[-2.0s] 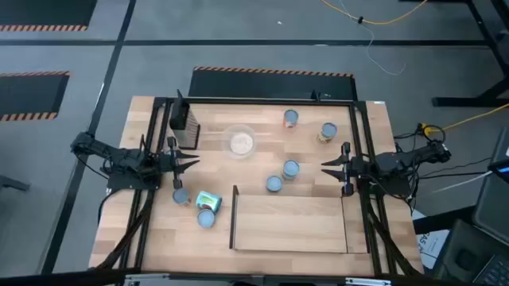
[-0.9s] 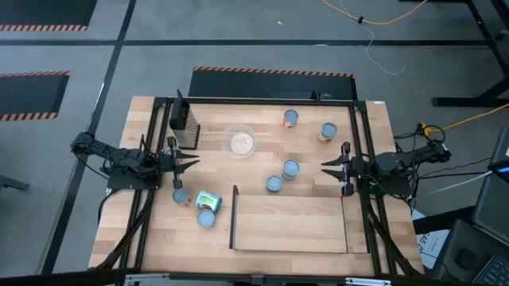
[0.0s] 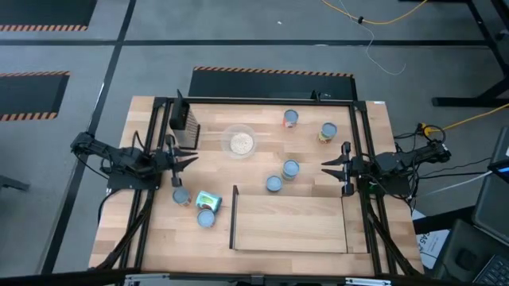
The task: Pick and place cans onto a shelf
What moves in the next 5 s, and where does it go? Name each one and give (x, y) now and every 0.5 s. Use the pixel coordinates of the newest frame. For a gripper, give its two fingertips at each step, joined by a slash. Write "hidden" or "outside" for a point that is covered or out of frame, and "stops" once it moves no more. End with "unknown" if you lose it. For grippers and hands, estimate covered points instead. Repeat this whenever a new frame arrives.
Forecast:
robot's left gripper: (198, 154)/(198, 157) (188, 147)/(189, 151) (184, 143)/(184, 148) (183, 135)/(183, 141) (193, 129)/(195, 134) (184, 151)/(188, 154) (172, 154)/(177, 157) (175, 152)/(180, 156) (174, 159)/(179, 162) (178, 162)/(179, 163) (203, 167)/(203, 167)

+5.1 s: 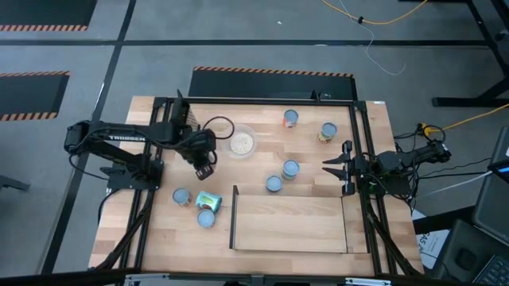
pink and blue can: hidden (240, 152) (268, 169) (274, 190) (269, 200) (269, 203) (270, 204) (273, 202) (277, 198) stops
robot's left gripper: (208, 165)/(209, 165) (237, 152)/(237, 153) (264, 174)/(263, 174) (267, 194)/(267, 195) (262, 204)/(261, 204) (262, 206)/(261, 206) (262, 206)/(261, 206) (268, 205)/(268, 205) (269, 202)/(269, 202) stops
robot's right gripper: (322, 168)/(322, 163) (323, 164)/(323, 159) (323, 164)/(323, 159) (322, 164)/(323, 159) (322, 165)/(323, 159) (329, 166)/(329, 160) (333, 159)/(332, 148) (315, 182)/(311, 168) (293, 197)/(287, 184) (288, 203)/(280, 192) (285, 203)/(278, 193)

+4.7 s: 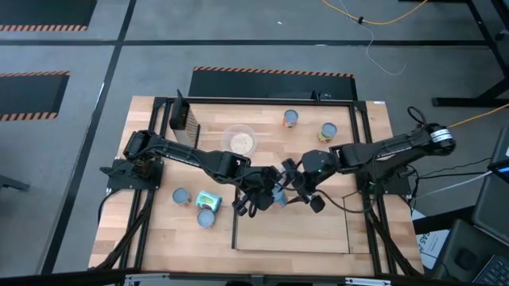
pink and blue can: (278, 195) (278, 195) (278, 193) (278, 192) (278, 192) (279, 191) (283, 189) (286, 190) (281, 192) (274, 193) (267, 196)
robot's left gripper: (270, 200)/(270, 201) (271, 199)/(270, 199) (271, 197)/(270, 197) (271, 196)/(270, 197) (272, 195)/(270, 197) (274, 195)/(271, 198) (274, 195)/(271, 198) (274, 195)/(270, 198) (270, 191)/(267, 195) (238, 181)/(236, 186) (220, 194)/(218, 198)
robot's right gripper: (286, 203)/(279, 192) (283, 202)/(279, 195) (281, 198)/(281, 197) (281, 197)/(281, 197) (282, 197)/(282, 197) (282, 197)/(282, 197) (287, 197)/(287, 197) (291, 197)/(291, 197) (286, 198)/(286, 198) (280, 198)/(280, 198) (274, 198)/(274, 198)

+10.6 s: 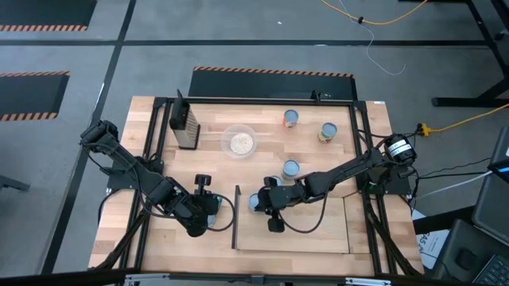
teal and green can: (208, 201) (208, 201) (208, 201) (208, 201) (208, 201) (208, 201) (208, 201) (209, 201) (209, 200) (211, 194) (215, 186)
robot's left gripper: (217, 203)/(216, 208) (217, 203)/(216, 208) (216, 204)/(215, 209) (210, 220)/(210, 225) (211, 220)/(213, 224) (209, 219)/(211, 226) (210, 225)/(210, 232) (211, 223)/(211, 231) (209, 222)/(210, 228) (209, 225)/(209, 225) (205, 229)/(205, 229)
robot's right gripper: (255, 211)/(255, 209) (255, 212)/(255, 208) (259, 215)/(258, 211) (272, 202)/(271, 198) (288, 189)/(287, 184) (302, 176)/(302, 171) (299, 179)/(298, 174) stops

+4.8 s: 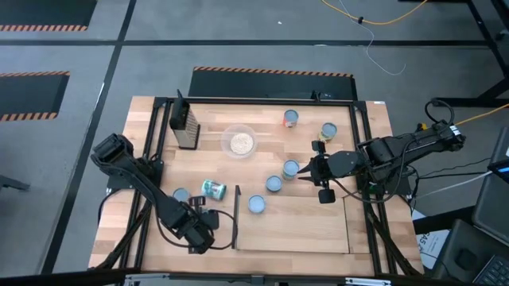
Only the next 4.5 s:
teal and green can: (213, 190) (217, 180) (220, 173) (220, 171) (219, 175) (216, 180) hidden hidden (211, 194) (211, 195)
blue patterned can: hidden hidden hidden (209, 229) (221, 233) (238, 222) (232, 220) (221, 224) hidden hidden
robot's left gripper: (207, 227)/(207, 227) (206, 227)/(206, 227) (207, 225)/(207, 225) (207, 236)/(207, 236) (212, 245)/(212, 245) (232, 224)/(232, 224) (232, 224)/(232, 224) (208, 232)/(208, 232) (199, 231)/(199, 231) (200, 234)/(200, 234)
robot's right gripper: (299, 179)/(298, 174) (298, 178)/(297, 173) (293, 173)/(293, 168) (289, 173)/(289, 168) (289, 173)/(289, 168) (284, 182)/(283, 177) (275, 193)/(273, 188) (278, 195)/(276, 190) stops

